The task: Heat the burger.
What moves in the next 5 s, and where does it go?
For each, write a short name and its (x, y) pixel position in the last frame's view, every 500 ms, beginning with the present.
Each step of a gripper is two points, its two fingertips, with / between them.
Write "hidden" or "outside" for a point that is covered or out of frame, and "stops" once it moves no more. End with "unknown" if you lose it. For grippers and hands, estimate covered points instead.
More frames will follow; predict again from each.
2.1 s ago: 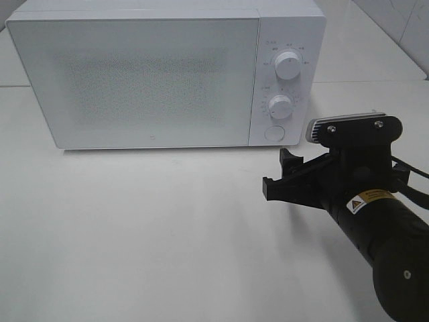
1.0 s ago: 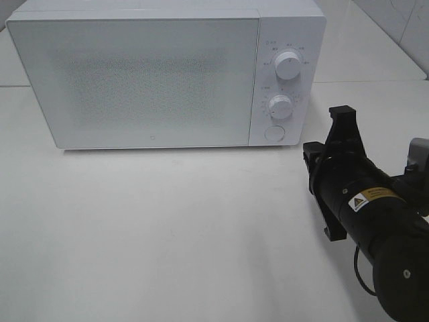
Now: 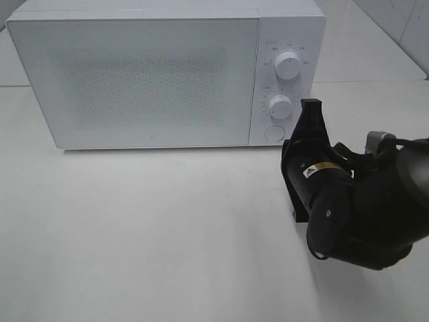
white microwave door: (143, 83) (143, 83) (143, 83) (143, 83) (143, 83) (141, 87) (129, 107) (105, 135) (100, 138) (95, 140) (94, 141)
right gripper: (288, 142)/(288, 148) (278, 137)/(278, 142) (272, 132)/(272, 137) (272, 131)/(272, 136) (272, 133)/(272, 137) (271, 131)/(271, 135) (270, 129)/(270, 134) (271, 130)/(271, 134) (272, 131)/(272, 135) (274, 132)/(274, 137) (269, 147)/(271, 152)

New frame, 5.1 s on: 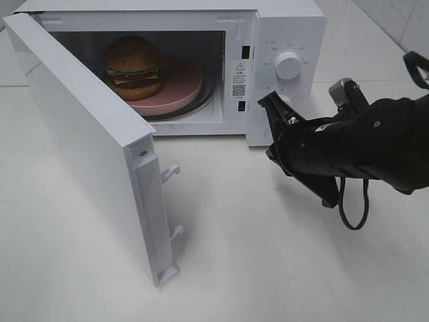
right gripper: (268, 150)/(270, 156) (272, 165)/(273, 172) (283, 148)/(298, 161) (306, 153)/(324, 167) (297, 136)/(305, 149) (267, 124)/(273, 139) (224, 117)/(226, 135) (201, 114)/(203, 134) (189, 111)/(192, 133) (178, 104)/(180, 127) (172, 98)/(174, 122)

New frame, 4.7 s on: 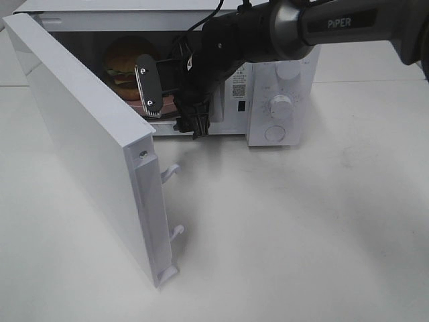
pink plate: (153, 86) (153, 86) (153, 85) (152, 85) (147, 87) (148, 88) (151, 90) (161, 100) (178, 116) (203, 133) (236, 146)
burger with lettuce and cheese: (133, 68) (133, 68) (139, 66) (141, 67) (132, 72) (132, 75) (133, 73) (142, 82) (160, 97) (185, 112) (216, 121)
right gripper: (174, 101)/(176, 125) (170, 97)/(172, 120) (168, 95)/(169, 113) (167, 97)/(168, 108) (166, 98)/(168, 106) (173, 99)/(175, 106) (181, 98)/(183, 105) (195, 108)/(197, 115) (216, 124)/(218, 132) (246, 145)/(248, 154) (282, 171)/(282, 186)

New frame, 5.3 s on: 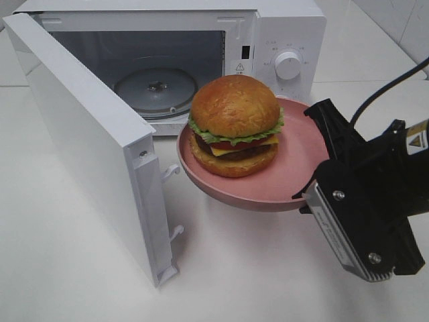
pink plate: (255, 154) (298, 156) (359, 152) (386, 146) (413, 141) (428, 141) hidden hidden hidden (428, 245) (428, 246)
burger with lettuce and cheese: (235, 126) (278, 123) (341, 113) hidden hidden hidden hidden hidden hidden hidden hidden
right gripper: (303, 187)/(303, 205) (343, 195)/(344, 214) (395, 195)/(394, 214) outside outside outside (428, 211)/(428, 225) (428, 231)/(428, 245) (427, 242)/(419, 256) (424, 252)/(408, 267) (387, 239)/(391, 252)

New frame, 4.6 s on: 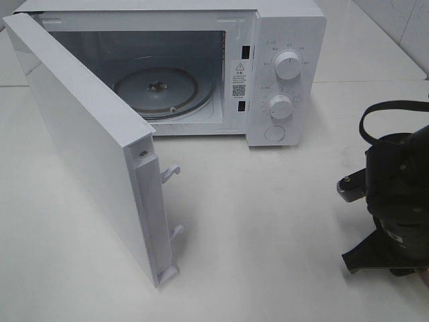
right gripper: (424, 254)/(406, 270) (378, 235)/(387, 248) (353, 217)/(380, 228) (395, 207)/(416, 216) outside outside outside outside outside outside outside

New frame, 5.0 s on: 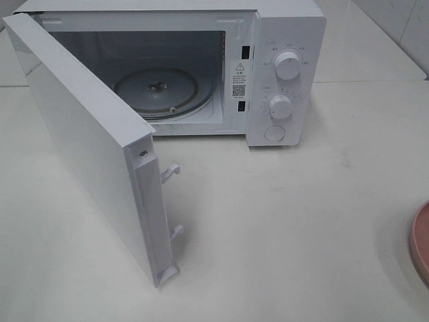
white microwave door: (94, 141) (94, 141) (94, 141) (94, 141) (96, 140) (107, 131) (130, 107) (138, 95) (142, 86) stops
left gripper: outside outside outside outside (17, 109)/(22, 142) (71, 108)/(76, 140) (119, 99)/(126, 127) (157, 87)/(172, 113) (194, 75)/(217, 98) (196, 77)/(223, 101) (198, 80)/(230, 103)

